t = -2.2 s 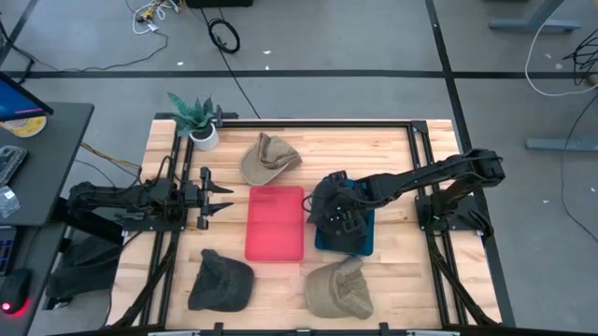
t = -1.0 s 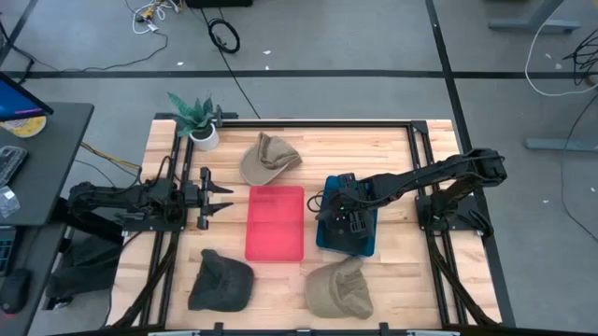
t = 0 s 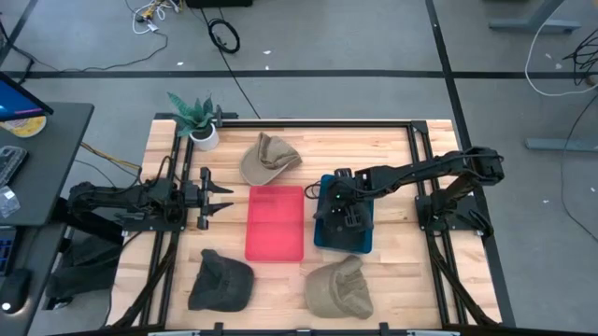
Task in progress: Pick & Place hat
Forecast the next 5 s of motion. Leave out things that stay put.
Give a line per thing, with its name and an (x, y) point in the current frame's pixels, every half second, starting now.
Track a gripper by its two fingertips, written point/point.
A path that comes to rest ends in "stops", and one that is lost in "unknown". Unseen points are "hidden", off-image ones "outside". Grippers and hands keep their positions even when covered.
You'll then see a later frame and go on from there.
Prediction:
robot's right gripper: (336, 205)/(335, 199) (338, 209)/(336, 199) (321, 205)/(320, 196) (328, 223)/(327, 215) (328, 228)/(327, 220) (323, 230)/(322, 221) (344, 226)/(345, 218) (360, 229)/(362, 221) (356, 238)/(358, 230) (357, 236)/(360, 229) (342, 209)/(345, 202)

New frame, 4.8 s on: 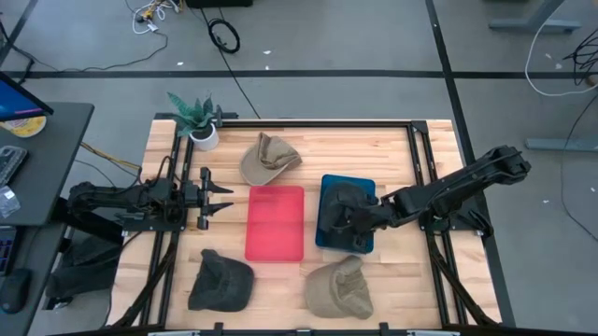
robot's right gripper: (346, 230)/(348, 222) (344, 197)/(348, 191) (341, 198)/(344, 191) (332, 201)/(335, 194) (330, 220)/(331, 213) (328, 219)/(329, 211) (350, 223)/(351, 216) (355, 229)/(357, 222) (356, 228)/(356, 224) (361, 223)/(361, 222) (362, 227)/(362, 226)

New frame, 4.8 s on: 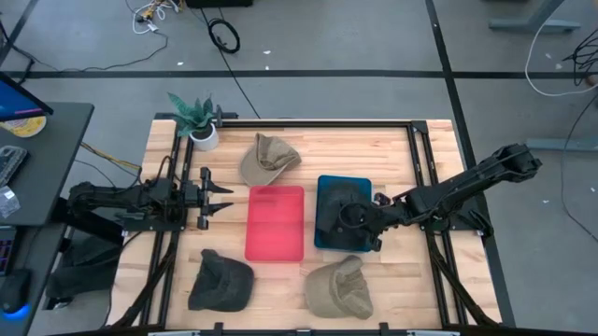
robot's right gripper: (361, 227)/(361, 226) (355, 228)/(355, 227) (336, 216)/(336, 215) (333, 188)/(333, 187) (351, 177)/(351, 175) (372, 182)/(372, 181) (387, 179)/(387, 177) (394, 179)/(393, 178) (385, 178)/(385, 177) (375, 188)/(375, 187) (373, 188)/(373, 187)

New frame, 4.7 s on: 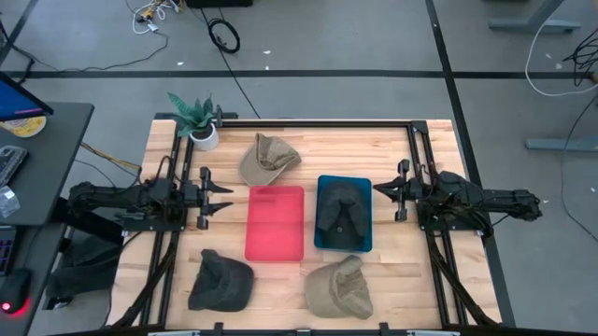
robot's left gripper: (234, 192)/(233, 203) (231, 188)/(230, 199) (224, 181)/(223, 191) (191, 196)/(181, 206) (155, 223)/(142, 233) (185, 259)/(174, 274) (217, 260)/(217, 275) (223, 280)/(223, 295) (241, 296)/(239, 309) (238, 276)/(240, 287) (232, 274)/(236, 282)

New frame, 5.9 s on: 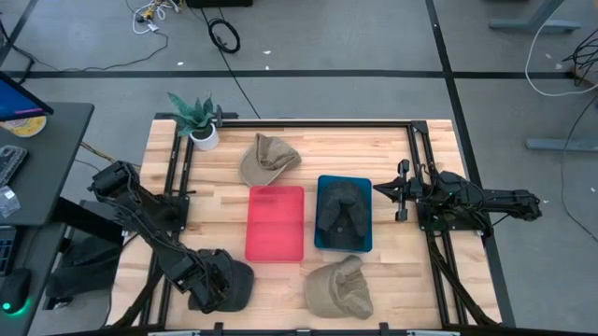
black cap: (221, 283) (221, 283) (221, 284) (232, 288) (243, 293) (249, 296) (257, 288) (266, 274) (263, 262) (263, 252) (268, 247)
robot's left gripper: (221, 279)/(226, 287) (223, 280)/(228, 288) (225, 283)/(227, 288) (225, 287)/(225, 287) (243, 298)/(243, 298) (241, 305)/(241, 305) (251, 293)/(251, 293) (259, 283)/(259, 283) (259, 270)/(259, 270) (258, 259)/(258, 259) (264, 251)/(264, 251)
robot's right gripper: (373, 187)/(373, 187) (373, 188)/(373, 187) (373, 187)/(373, 187) (373, 187)/(373, 187) (373, 187)/(373, 187) (373, 187)/(374, 186) (392, 181)/(392, 180) (409, 186)/(409, 185) (373, 195)/(372, 194) (335, 205)/(335, 204) (312, 201)/(311, 200)

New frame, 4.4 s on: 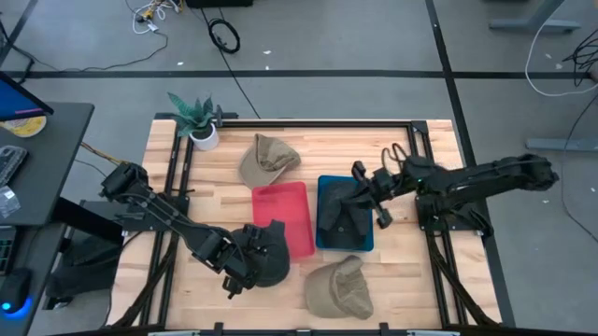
black cap: (262, 253) (267, 248) (272, 244) (274, 235) (275, 233) (276, 230) (278, 227) (280, 223) (284, 216) (308, 215) (342, 217)
robot's left gripper: (258, 260)/(258, 260) (262, 252)/(262, 252) (266, 248)/(266, 248) (268, 237)/(268, 237) (269, 235)/(269, 235) (269, 233)/(269, 233) (269, 231)/(269, 231) (271, 227)/(270, 229) (279, 221)/(276, 230) (274, 226)/(272, 238) (274, 225)/(272, 237)
robot's right gripper: (340, 204)/(340, 203) (316, 200)/(316, 199) (302, 204)/(300, 197) (302, 226)/(295, 204) (284, 239)/(278, 220) (284, 240)/(279, 221) (282, 231)/(280, 224) (282, 228)/(282, 227) (294, 221)/(294, 220) (316, 214)/(316, 213) (350, 226)/(350, 226)

